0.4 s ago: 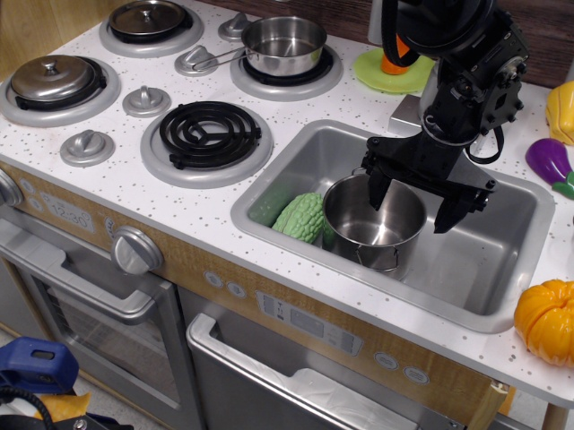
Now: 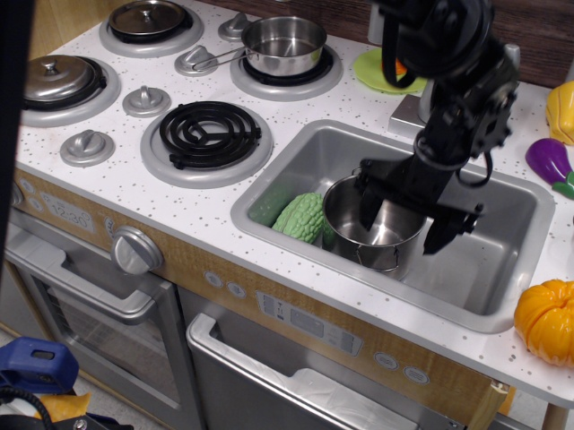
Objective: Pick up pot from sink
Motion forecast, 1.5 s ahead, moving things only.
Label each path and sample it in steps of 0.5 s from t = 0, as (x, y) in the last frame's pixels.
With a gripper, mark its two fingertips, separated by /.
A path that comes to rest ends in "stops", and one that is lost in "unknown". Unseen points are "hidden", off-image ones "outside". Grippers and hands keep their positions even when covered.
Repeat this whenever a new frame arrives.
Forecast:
steel pot with two handles: (373, 227) (373, 227) (368, 227) (360, 229)
black robot gripper: (367, 230)/(426, 254) (368, 241)/(427, 265) (379, 250)/(413, 270) (390, 254)/(402, 271)

